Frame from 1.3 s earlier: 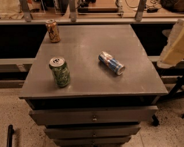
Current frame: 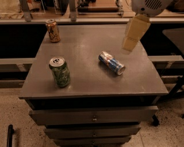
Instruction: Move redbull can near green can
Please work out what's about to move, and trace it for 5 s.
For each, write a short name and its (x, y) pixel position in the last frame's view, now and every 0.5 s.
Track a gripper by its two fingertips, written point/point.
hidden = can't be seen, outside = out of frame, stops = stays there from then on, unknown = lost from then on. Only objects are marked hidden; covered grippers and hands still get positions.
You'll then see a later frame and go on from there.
blue and silver Red Bull can: (112, 63) (112, 63) (112, 63) (112, 63) (111, 64) (109, 64) (108, 62) (106, 60) (99, 59) (84, 61) (73, 66)
robot gripper with yellow fingers: (125, 52)/(136, 36) (116, 57)/(129, 39) (110, 67)/(124, 46) (106, 78)/(121, 54) (108, 81)/(120, 63) (111, 80)/(118, 69) (112, 78)/(118, 67) (111, 75)/(117, 65) (104, 74)/(110, 64) (92, 76)/(97, 66) (81, 81)/(86, 69)

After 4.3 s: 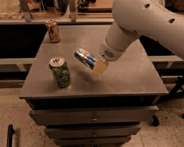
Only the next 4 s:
blue and silver Red Bull can: (87, 59) (77, 65) (71, 68) (70, 69) (69, 70) (70, 70) (70, 71) (72, 72) (72, 72)
green can: (60, 72) (60, 72) (58, 73) (57, 74) stops
robot gripper with yellow fingers: (95, 75)/(101, 64) (85, 79)/(90, 68) (80, 82)/(84, 71) (79, 82)/(83, 71) (78, 85)/(84, 69) (77, 88)/(85, 65) (77, 91)/(87, 61) (85, 90)/(93, 55) (97, 88)/(103, 47)

